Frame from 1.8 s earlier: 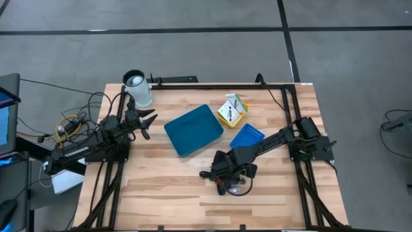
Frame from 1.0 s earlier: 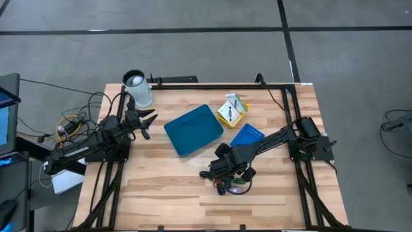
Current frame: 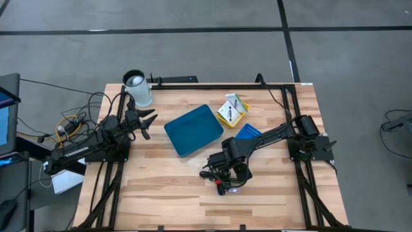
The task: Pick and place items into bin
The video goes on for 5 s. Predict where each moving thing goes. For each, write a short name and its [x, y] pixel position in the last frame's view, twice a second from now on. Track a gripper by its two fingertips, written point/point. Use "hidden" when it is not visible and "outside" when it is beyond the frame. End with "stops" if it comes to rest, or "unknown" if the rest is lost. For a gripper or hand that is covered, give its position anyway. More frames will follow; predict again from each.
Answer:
robot's right gripper: [238, 167]/[235, 160] [241, 165]/[238, 159] [241, 167]/[238, 160] [239, 168]/[236, 161] [239, 170]/[236, 164] [239, 170]/[237, 164] [239, 168]/[236, 162] [245, 146]/[243, 140] [247, 136]/[245, 130] stops

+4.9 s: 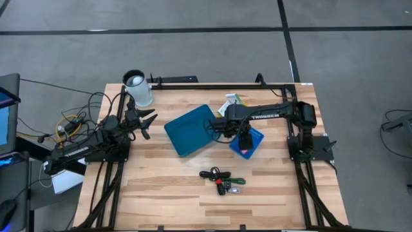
robot's right gripper: [247, 136]/[246, 130] [240, 149]/[240, 144] [236, 170]/[235, 164] [231, 173]/[231, 168] [231, 175]/[231, 169] [235, 172]/[235, 167] [234, 174]/[234, 169] [231, 177]/[231, 172] [230, 181]/[231, 174] [230, 180]/[231, 173] [230, 185]/[229, 177]

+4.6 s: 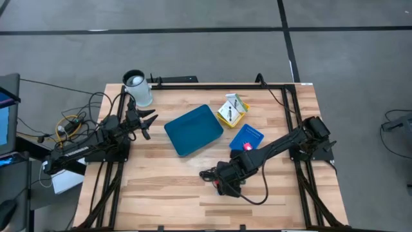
robot's right gripper: [230, 180]/[231, 174] [230, 185]/[229, 177] [230, 185]/[229, 176] [229, 186]/[229, 177] [229, 187]/[228, 177] [229, 188]/[228, 177] [229, 188]/[228, 178] [228, 189]/[228, 179] [229, 190]/[228, 180] [229, 189]/[229, 183] [232, 184]/[232, 177]

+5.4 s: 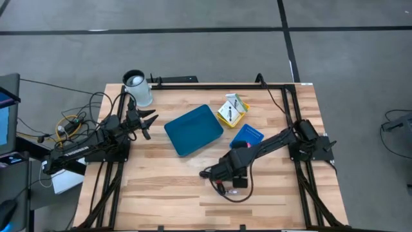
robot's right gripper: [241, 169]/[241, 163] [244, 150]/[244, 144] [243, 146]/[243, 136] [235, 154]/[238, 146] [228, 162]/[233, 156] [230, 158]/[235, 156] [224, 159]/[228, 159] [198, 159]/[202, 158] [187, 156]/[190, 154] [198, 168]/[202, 167] [211, 178]/[215, 177]

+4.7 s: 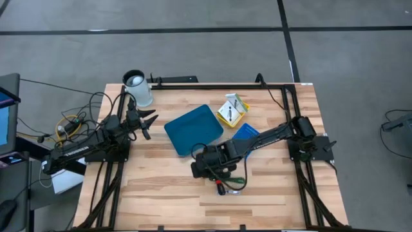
robot's right gripper: [203, 174]/[208, 173] [214, 178]/[218, 177] [215, 177]/[219, 174] [216, 178]/[223, 173] [214, 178]/[220, 172] [214, 179]/[220, 174] [214, 179]/[220, 174] [214, 177]/[219, 173] [215, 176]/[216, 175] [209, 174]/[209, 174] [191, 136]/[191, 136]

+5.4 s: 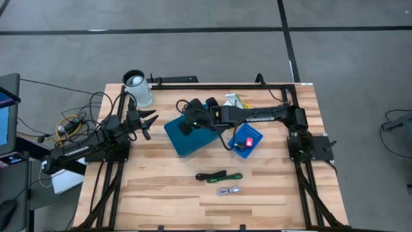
coiled white cable: [229, 191] [229, 191] [229, 191] hidden hidden hidden hidden [231, 188] hidden hidden [192, 131]
robot's right gripper: [188, 112]/[189, 112] [187, 117]/[190, 115] [209, 153]/[211, 150] [223, 181]/[224, 177] [223, 199]/[224, 195] [227, 199]/[227, 195] [229, 191]/[229, 187] [227, 188]/[227, 184] [226, 193]/[226, 192] [202, 157]/[202, 157] [192, 116]/[193, 115]

